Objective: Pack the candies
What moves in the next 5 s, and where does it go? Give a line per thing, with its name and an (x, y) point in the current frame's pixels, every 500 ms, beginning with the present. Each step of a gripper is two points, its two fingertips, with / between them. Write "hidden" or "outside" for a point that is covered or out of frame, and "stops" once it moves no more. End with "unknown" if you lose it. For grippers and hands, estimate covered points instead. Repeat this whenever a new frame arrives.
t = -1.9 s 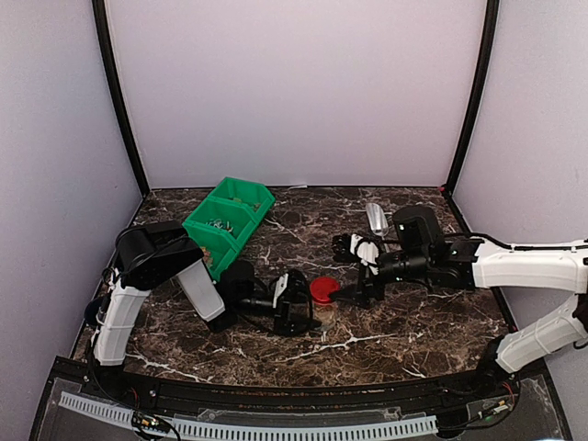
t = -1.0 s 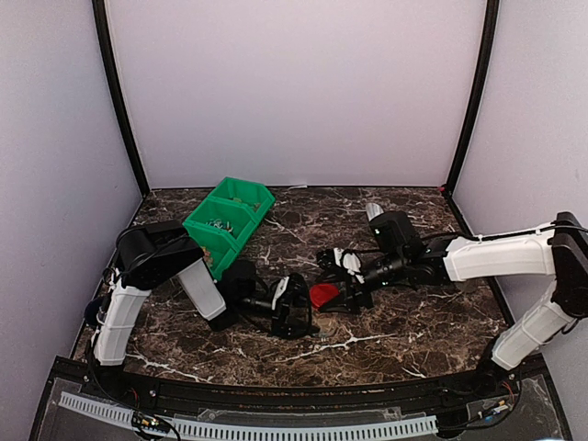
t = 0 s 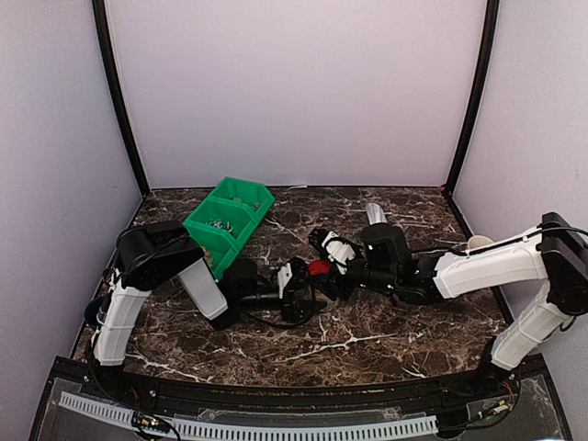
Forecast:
candy jar with red lid: (320, 288) (321, 293) (323, 298) (324, 302) (325, 302) (325, 302) (326, 302) (326, 302) (327, 299) (329, 294) (339, 282)
robot's left gripper: (318, 284)/(324, 306) (317, 278)/(326, 300) (320, 288)/(324, 311) (323, 299)/(322, 323) (324, 300)/(322, 324) (324, 300)/(323, 323) (324, 300)/(323, 323) (324, 300)/(323, 324) (324, 296)/(324, 319) (319, 291)/(323, 319) (304, 284)/(314, 314)
robot's right gripper: (306, 278)/(319, 258) (313, 273)/(336, 246) (326, 296)/(336, 262) (321, 299)/(324, 267) (319, 302)/(319, 273) (318, 301)/(319, 273) (317, 301)/(319, 273) (318, 299)/(320, 274) (315, 293)/(319, 270) (316, 288)/(322, 267) (324, 272)/(337, 254)

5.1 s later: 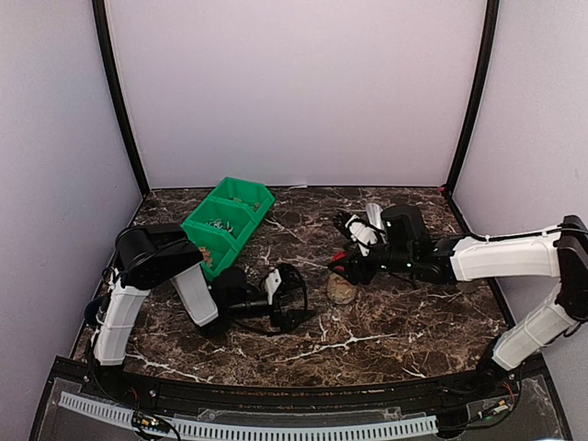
candy jar with red lid: (343, 278) (365, 268) (371, 264) (366, 253) (355, 248) (325, 236) (311, 230) stops
green three-compartment bin: (222, 228) (222, 228) (222, 228) (222, 228) (222, 228) (222, 228) (222, 228) (222, 228) (222, 228) (223, 225) (223, 215)
robot's left gripper: (303, 283)/(314, 312) (300, 275)/(317, 299) (278, 248)/(308, 264) (237, 237)/(272, 245) (214, 239)/(251, 242) (195, 242)/(233, 241) (186, 250)/(223, 251) (185, 256)/(222, 257) (183, 270)/(218, 264) (176, 260)/(208, 251) (170, 242)/(201, 233)
robot's right gripper: (330, 265)/(344, 248) (352, 252)/(369, 239) (360, 244)/(379, 233) (354, 232)/(374, 223) (348, 227)/(369, 221) (315, 216)/(335, 209) (289, 211)/(316, 199) (310, 202)/(343, 189) (350, 205)/(386, 192) (357, 213)/(393, 200) (361, 223)/(396, 210)

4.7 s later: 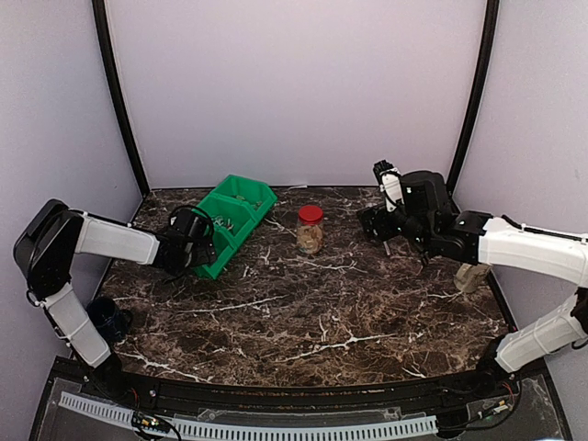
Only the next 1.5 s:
green three-compartment bin: (223, 224) (223, 211) stops
robot's left gripper: (175, 257)/(207, 248) (166, 237)/(196, 227) (164, 224)/(194, 213) (189, 226)/(223, 221)
robot's right gripper: (358, 213)/(394, 200) (363, 232)/(399, 219) (385, 236)/(420, 227) (398, 230)/(433, 223)

